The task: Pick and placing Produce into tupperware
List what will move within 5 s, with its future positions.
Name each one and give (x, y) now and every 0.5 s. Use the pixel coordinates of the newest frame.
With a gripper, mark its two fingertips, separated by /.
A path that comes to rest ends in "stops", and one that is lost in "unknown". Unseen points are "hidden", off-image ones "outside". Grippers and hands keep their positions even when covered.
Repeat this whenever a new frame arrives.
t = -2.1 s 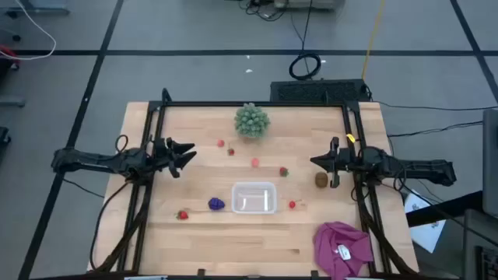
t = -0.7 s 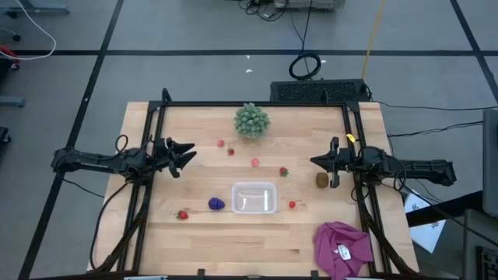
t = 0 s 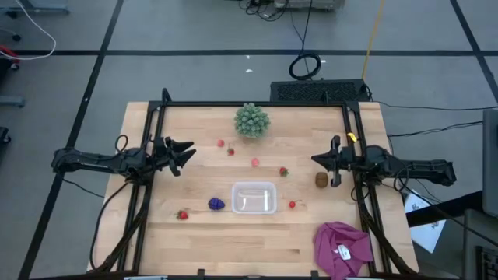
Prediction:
robot's right gripper: (311, 159)/(311, 159) (312, 156)/(312, 156) (314, 154)/(314, 154) (332, 146)/(332, 145) (298, 145)/(298, 134) (294, 145)/(296, 132) (310, 151)/(317, 140) (319, 167)/(330, 160) (317, 172)/(329, 169) (316, 177)/(329, 177) (315, 179)/(327, 180)

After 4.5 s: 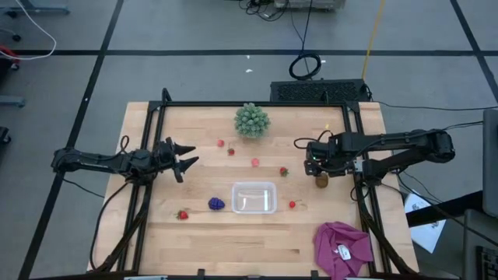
brown kiwi: (321, 180) (321, 180) (321, 180) (321, 180) (319, 180) (321, 180) (320, 180) (320, 180) (318, 180) (315, 179) (302, 177)
robot's right gripper: (316, 177)/(329, 177) (315, 179)/(327, 180) (318, 181)/(333, 181) (314, 179)/(329, 179) (313, 183)/(327, 184) (312, 184)/(326, 185) (311, 181)/(325, 182) (311, 180)/(325, 182) (311, 180)/(322, 181) (307, 178)/(317, 180) (294, 176)/(303, 178)

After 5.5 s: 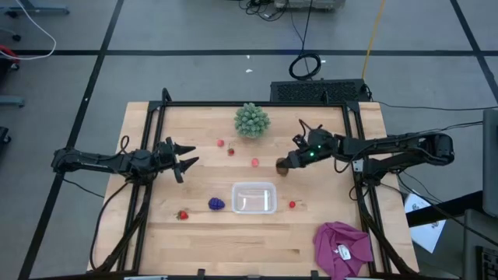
brown kiwi: (282, 165) (279, 162) (276, 160) (274, 158) (270, 156) hidden hidden hidden hidden hidden hidden
robot's right gripper: (276, 165)/(279, 165) (273, 162)/(273, 159) (273, 162)/(272, 157) (270, 163)/(268, 155) (266, 161)/(267, 148) (263, 175)/(266, 162) (258, 194)/(260, 181) (258, 207)/(261, 194) stops

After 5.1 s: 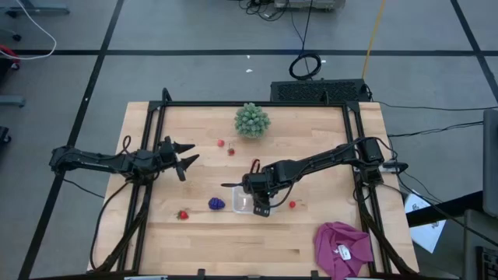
robot's right gripper: (256, 205)/(259, 193) (255, 205)/(257, 193) (257, 205)/(260, 193) (256, 205)/(259, 194) (255, 206)/(259, 192) (252, 206)/(255, 192) (248, 192)/(250, 177) (270, 165)/(276, 151) (285, 168)/(293, 156) (283, 174)/(291, 163) (279, 173)/(287, 164)

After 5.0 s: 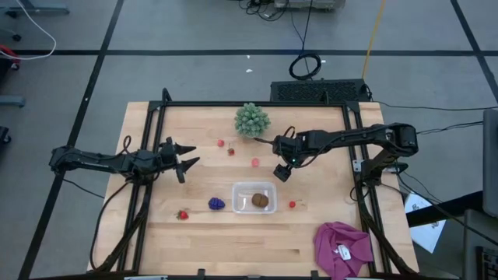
robot's right gripper: (279, 173)/(287, 164) (280, 178)/(288, 168) (279, 178)/(287, 169) (279, 178)/(286, 169) (280, 176)/(286, 169) (278, 174)/(284, 167) (279, 174)/(284, 168) (279, 176)/(284, 169) (280, 174)/(284, 169) (279, 170)/(283, 165) (269, 170)/(272, 165)

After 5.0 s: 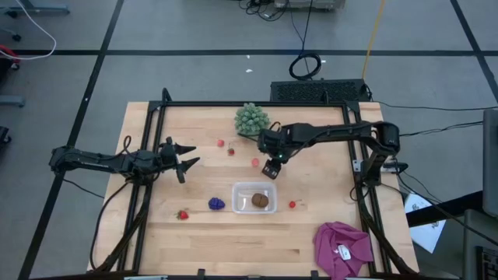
red strawberry: hidden hidden (247, 191) (246, 180) hidden hidden hidden hidden hidden hidden hidden
robot's right gripper: (269, 170)/(272, 165) (253, 200)/(255, 193) (246, 196)/(247, 189) (248, 188)/(249, 181) (252, 197)/(253, 190) (257, 198)/(258, 191) (261, 198)/(263, 191) stops

